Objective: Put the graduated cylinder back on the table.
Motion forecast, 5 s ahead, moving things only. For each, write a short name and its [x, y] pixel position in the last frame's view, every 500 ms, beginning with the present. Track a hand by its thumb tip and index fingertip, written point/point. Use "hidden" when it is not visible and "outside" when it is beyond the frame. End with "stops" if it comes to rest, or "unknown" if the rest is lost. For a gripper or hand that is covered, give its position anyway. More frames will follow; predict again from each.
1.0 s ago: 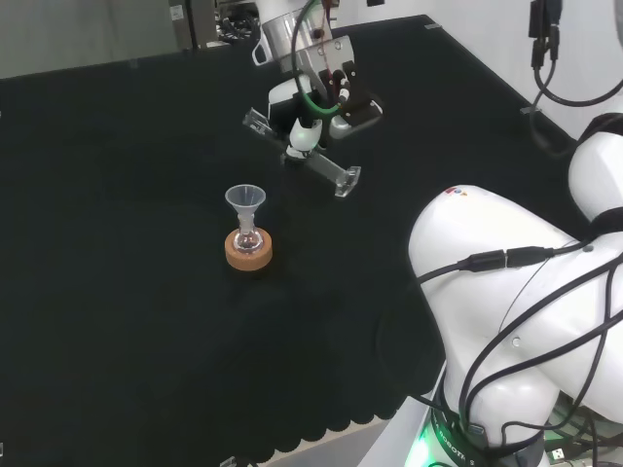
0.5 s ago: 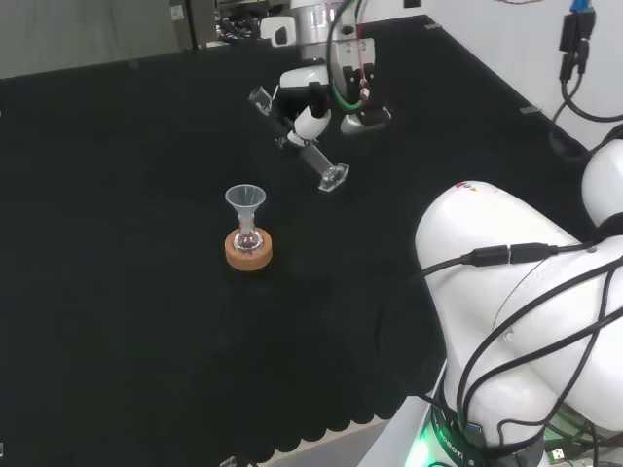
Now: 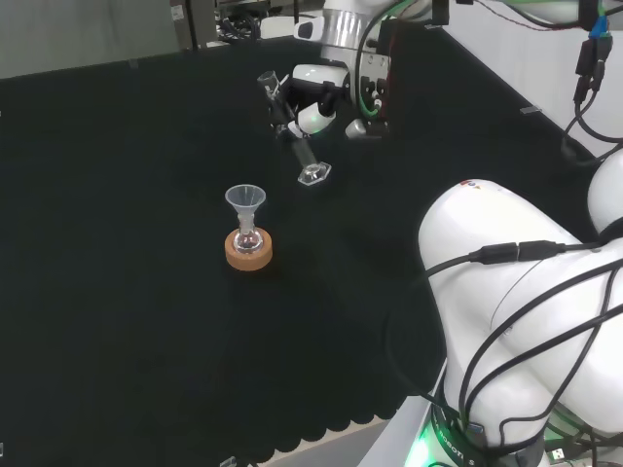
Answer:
clear graduated cylinder: [292, 130] [281, 130] [268, 135] [264, 139] [265, 140] [265, 142] [267, 146] stops
robot hand: [280, 132]/[274, 106] [271, 132]/[265, 107] [261, 139]/[253, 114] [256, 144]/[249, 120] [257, 145]/[250, 120] [256, 148]/[252, 123] [258, 151]/[253, 127] [261, 153]/[255, 130] [266, 156]/[258, 130] [265, 152]/[256, 113] [276, 135]/[269, 90]

